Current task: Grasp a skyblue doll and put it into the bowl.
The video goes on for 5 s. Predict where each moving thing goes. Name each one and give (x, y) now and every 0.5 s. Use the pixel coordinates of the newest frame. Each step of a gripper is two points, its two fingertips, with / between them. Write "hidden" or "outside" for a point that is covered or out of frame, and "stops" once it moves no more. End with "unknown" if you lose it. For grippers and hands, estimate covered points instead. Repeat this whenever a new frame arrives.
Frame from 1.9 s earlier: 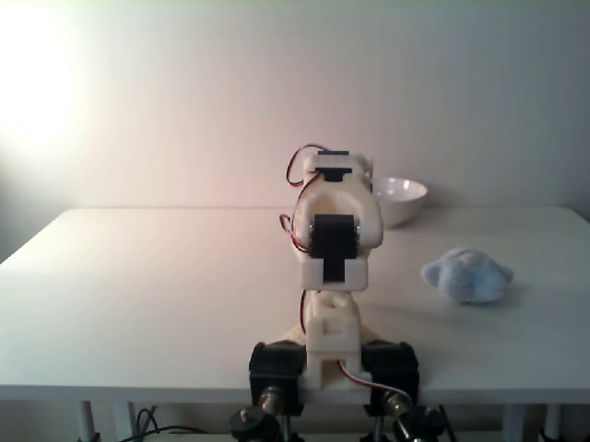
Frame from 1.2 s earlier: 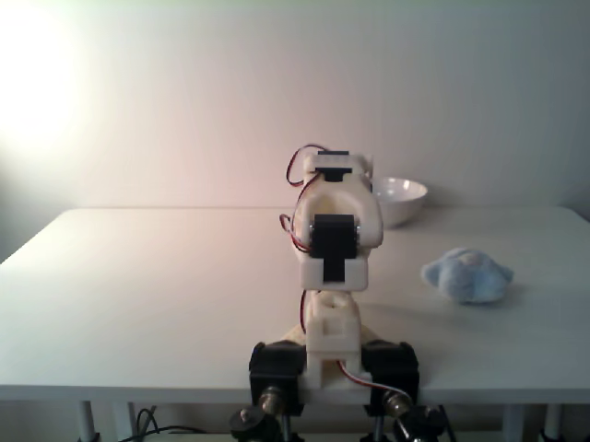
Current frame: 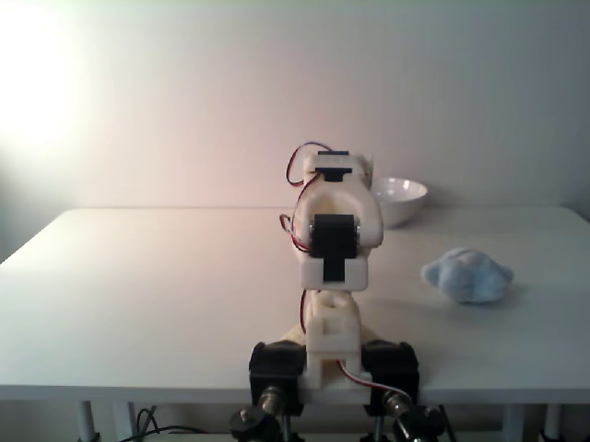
white robot gripper: (343, 263)/(336, 262) (345, 260)/(336, 259) (368, 227)/(358, 225) (399, 174)/(370, 166) (439, 141)/(380, 123) (485, 161)/(397, 132) (501, 196)/(407, 156) (507, 227)/(419, 181) (501, 258)/(419, 207) (510, 286)/(431, 229) (504, 298)/(427, 240)

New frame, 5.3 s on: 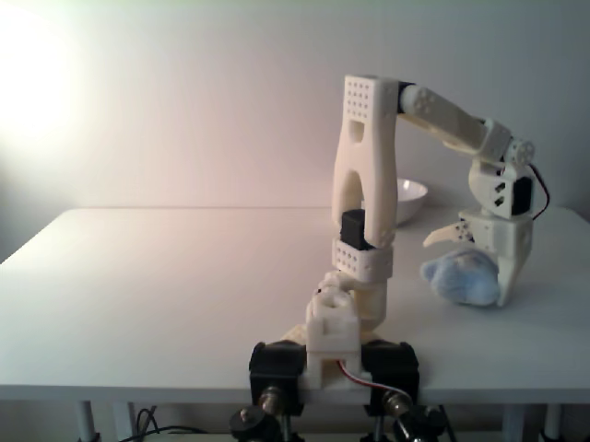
sky-blue plush doll: (464, 277) (464, 277) (466, 278) (471, 280) (475, 280) (479, 279) (485, 264) (497, 215) (471, 186) (445, 158) (420, 133)
white robot gripper: (501, 306)/(424, 246) (500, 308)/(426, 255) (497, 309)/(434, 275) (496, 303)/(451, 284) (497, 296)/(471, 286) (500, 293)/(482, 285) (506, 274)/(489, 268) (517, 218)/(501, 215) (488, 190)/(472, 187) (458, 161)/(444, 159) (429, 135)/(416, 134)

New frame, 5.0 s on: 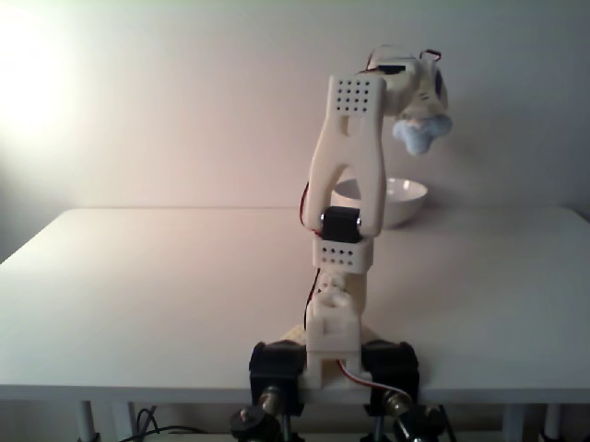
sky-blue plush doll: (421, 132) (400, 149) (390, 161) (383, 166) (379, 168) (384, 180) (389, 195) stops
white robot gripper: (431, 134)/(418, 133) (407, 147)/(395, 146) (396, 159)/(384, 158) (389, 164)/(377, 163) (386, 165)/(370, 163) (391, 162)/(364, 156) (399, 157)/(359, 148) (403, 157)/(358, 145) (396, 148)/(353, 137) (393, 129)/(352, 122) (375, 121)/(342, 118)

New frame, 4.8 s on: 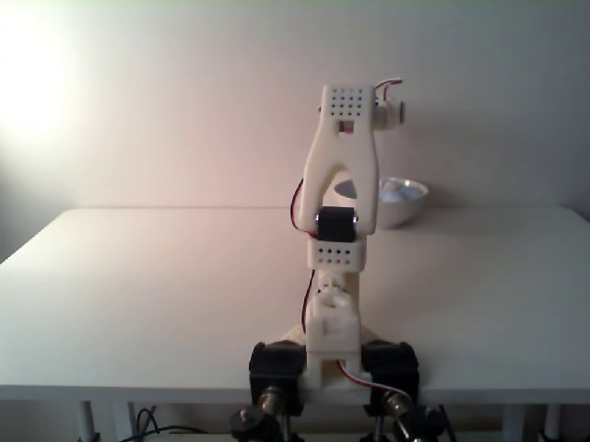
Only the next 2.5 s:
white robot gripper: (386, 121)/(348, 116) (357, 115)/(332, 114) (349, 84)/(333, 83) (346, 155)/(332, 153) (328, 239)/(318, 238) (328, 263)/(319, 262)

